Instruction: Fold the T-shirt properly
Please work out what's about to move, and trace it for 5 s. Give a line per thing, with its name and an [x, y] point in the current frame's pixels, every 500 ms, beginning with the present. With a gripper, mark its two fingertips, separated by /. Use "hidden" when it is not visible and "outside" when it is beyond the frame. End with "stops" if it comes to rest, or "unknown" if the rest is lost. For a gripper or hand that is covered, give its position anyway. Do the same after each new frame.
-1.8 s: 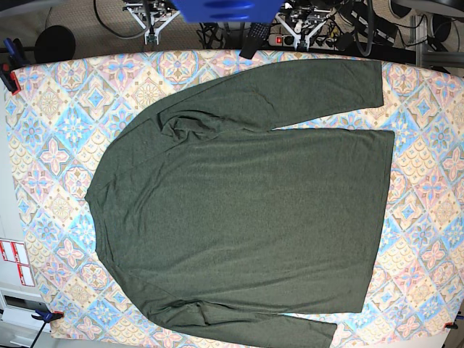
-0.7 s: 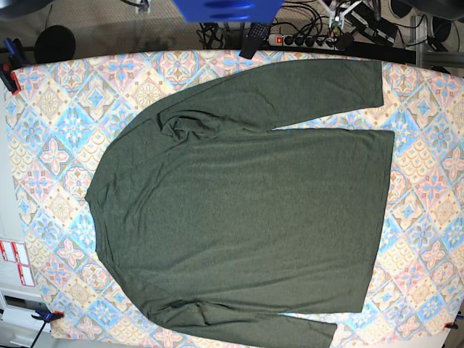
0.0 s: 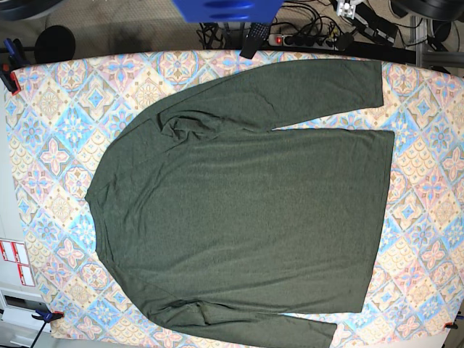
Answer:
robot's left gripper: [337, 2]/[337, 2] [352, 28]/[351, 28] [393, 67]/[378, 67] [392, 85]/[368, 86] [384, 78]/[360, 79] [359, 76]/[348, 77] [355, 79]/[353, 80] stops
robot's right gripper: outside [85, 21]/[84, 21] [88, 32]/[87, 32] [95, 36]/[94, 36] [95, 37]/[94, 37] [95, 38]/[95, 38] [126, 65]/[121, 65] [133, 125]/[119, 125] [130, 142]/[118, 139] [124, 139]/[113, 134] [126, 147]/[116, 141]

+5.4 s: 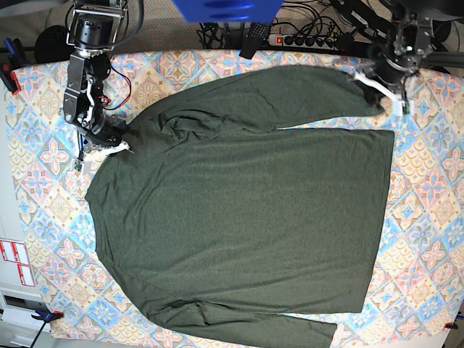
dark green long-sleeved T-shirt: [244, 207] [243, 220] [243, 227] [244, 230] [244, 230] [244, 230] [244, 230] [245, 233] [245, 246] [244, 256] [244, 257]
robot's left gripper: [360, 91]/[359, 91] [374, 142]/[373, 142] [386, 174]/[385, 174] [385, 169]/[384, 169] [392, 154]/[371, 162] [394, 141]/[372, 151] [373, 144]/[368, 145] [391, 160]/[390, 161] [386, 202]/[384, 203] [388, 223]/[387, 224] [375, 218]/[373, 219]
robot's right gripper: [122, 144]/[121, 143] [120, 157]/[119, 156] [118, 162]/[117, 161] [116, 174]/[116, 174] [116, 175]/[116, 174] [116, 174]/[116, 174] [117, 174]/[116, 174] [118, 175]/[117, 174] [115, 198]/[114, 198] [117, 203]/[116, 203] [118, 205]/[117, 204]

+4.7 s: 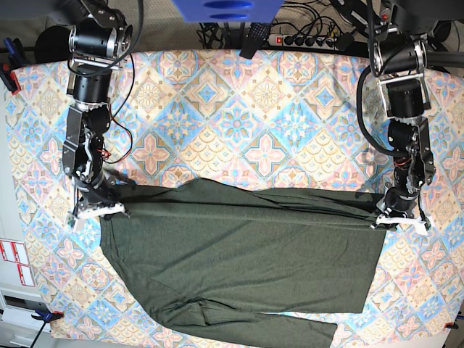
dark green long-sleeved T-shirt: [244, 257] [244, 257] [244, 257] [244, 257] [244, 257] [244, 257] [244, 257] [246, 247] [248, 238] [249, 225] [245, 195]
robot's left gripper: [384, 222]/[383, 223] [373, 214]/[360, 224] [391, 188]/[370, 206] [384, 187]/[365, 207] [371, 198]/[353, 215] [363, 201]/[362, 202] [366, 200]/[364, 201] [365, 200]/[364, 201] [374, 194]/[372, 195] [384, 166]/[383, 167] [383, 126]/[382, 127]
robot's right gripper: [116, 209]/[115, 208] [120, 211]/[111, 205] [119, 201]/[109, 194] [124, 197]/[114, 191] [125, 192]/[115, 185] [130, 176]/[120, 169] [122, 186]/[115, 173] [130, 196]/[124, 185] [121, 189]/[121, 188] [115, 151]/[114, 151] [95, 119]/[94, 119]

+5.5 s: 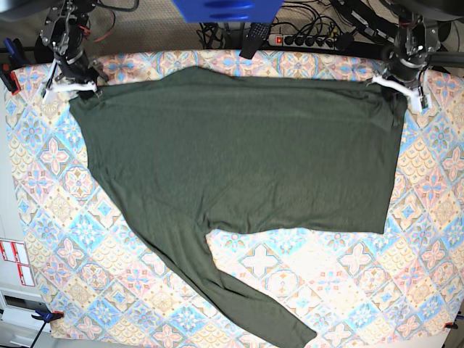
dark green long-sleeved T-shirt: [241, 166] [239, 158] [238, 155] stops
robot's left gripper: [384, 94]/[383, 95] [386, 82]/[384, 82] [386, 83]/[374, 86] [409, 94]/[388, 100] [411, 176]/[392, 187] [403, 196]/[384, 208] [391, 187]/[372, 196] [358, 196]/[357, 196] [355, 186]/[354, 186] [373, 180]/[372, 180] [372, 177]/[371, 177]
robot's right gripper: [95, 90]/[94, 90] [96, 83]/[95, 82] [76, 74]/[72, 67] [70, 93]/[66, 86] [98, 158]/[93, 152] [125, 177]/[117, 173] [124, 178]/[116, 174] [125, 178]/[117, 174] [128, 201]/[113, 198] [137, 205]/[121, 205] [129, 198]/[114, 201]

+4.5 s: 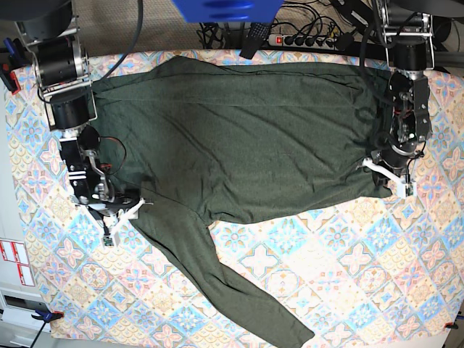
dark green long-sleeved T-shirt: [235, 154] [235, 153] [235, 153] [235, 151] [234, 147] [231, 144] [228, 140] [225, 137] [225, 135] stops
robot's left gripper: [373, 180]/[372, 180] [372, 177]/[371, 177] [372, 177]/[371, 177] [374, 178]/[373, 178] [382, 174]/[380, 174] [389, 167]/[388, 167] [392, 156]/[391, 156] [390, 143]/[389, 143] [394, 135]/[392, 135] [387, 124]/[385, 124] [409, 129]/[393, 128]
robot's right gripper: [137, 205]/[121, 205] [129, 198]/[114, 201] [140, 189]/[137, 190] [129, 187]/[128, 187] [128, 164]/[127, 165] [107, 143]/[106, 143] [107, 119]/[106, 120] [106, 114]/[106, 114] [104, 111]/[103, 111] [104, 111]/[102, 111] [103, 121]/[97, 123]

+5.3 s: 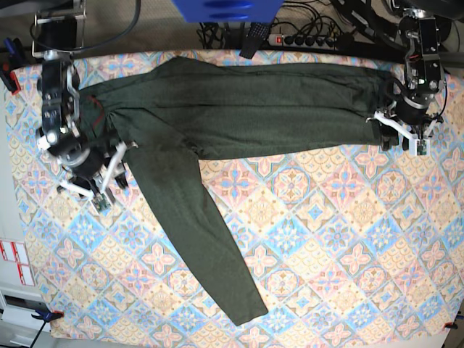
dark green long-sleeved T-shirt: [223, 133] [223, 133] [223, 133] [223, 132] [225, 126] [226, 122] [227, 120] stops
robot's left gripper: [398, 144]/[380, 144] [374, 164]/[355, 164] [368, 165]/[349, 165] [367, 164]/[349, 164] [367, 163]/[348, 163] [367, 163]/[348, 163] [366, 163]/[348, 163] [337, 186]/[318, 183] [295, 225]/[278, 226] [258, 222]/[242, 225] [234, 209]/[230, 209]
robot's right gripper: [118, 171]/[106, 177] [156, 190]/[139, 197] [152, 182]/[136, 186] [166, 176]/[151, 182] [179, 187]/[178, 188] [198, 133]/[197, 134] [218, 80]/[217, 82] [203, 103]/[195, 113] [182, 125]/[173, 134] [169, 136]/[159, 145] [169, 137]/[159, 146]

